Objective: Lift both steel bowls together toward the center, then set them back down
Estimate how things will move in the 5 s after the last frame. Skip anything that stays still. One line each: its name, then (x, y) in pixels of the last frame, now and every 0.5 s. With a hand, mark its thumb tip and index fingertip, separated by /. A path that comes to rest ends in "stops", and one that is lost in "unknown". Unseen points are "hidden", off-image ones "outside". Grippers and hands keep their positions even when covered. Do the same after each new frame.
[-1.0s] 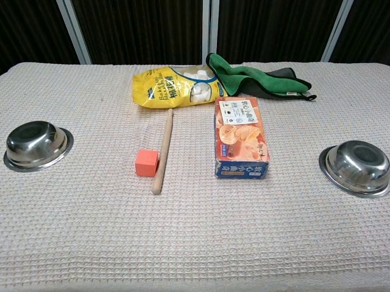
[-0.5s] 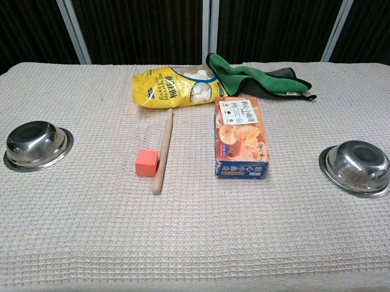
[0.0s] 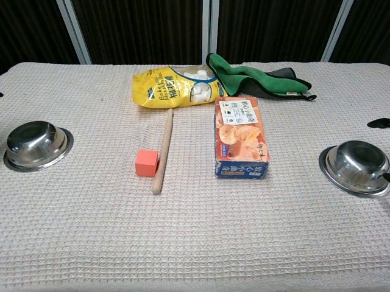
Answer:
steel bowl: (38, 146) (38, 146) (38, 146) (39, 148) (36, 151) (19, 65) (31, 10) (81, 6) (90, 4) (94, 9) (37, 49)
steel bowl: (356, 169) (356, 169) (356, 169) (356, 169) (356, 169) (351, 97) (270, 35) (190, 23) (169, 12) (146, 15) (241, 45)
left robot hand: (0, 146)/(3, 95) (1, 159)/(34, 105) (19, 162)/(51, 120) (32, 167)/(62, 129) (34, 167)/(58, 132) (20, 81)/(44, 38) outside outside outside outside (37, 67)/(48, 12)
right robot hand: (382, 176)/(367, 125) (368, 190)/(352, 131) (360, 189)/(341, 133) (352, 187)/(335, 135) (350, 184)/(336, 142) (343, 114)/(347, 61) (262, 27)/(281, 7) (188, 2)/(204, 0) (175, 0)/(186, 0) (152, 0)/(165, 0) (236, 45)/(251, 6)

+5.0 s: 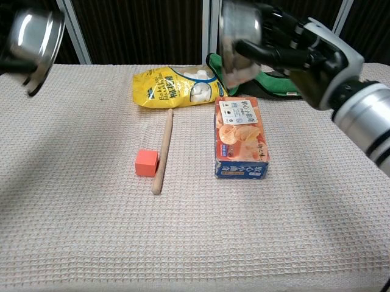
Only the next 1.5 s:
steel bowl: (37, 49) (2, 134) (22, 162) (26, 161)
steel bowl: (241, 45) (367, 158) (365, 170) (360, 178)
left robot hand: (37, 67)/(48, 12) (0, 145)/(13, 110) (13, 179)/(48, 128) outside
right robot hand: (236, 45)/(251, 6) (367, 175)/(364, 121) (361, 184)/(356, 135) (377, 183)/(381, 103)

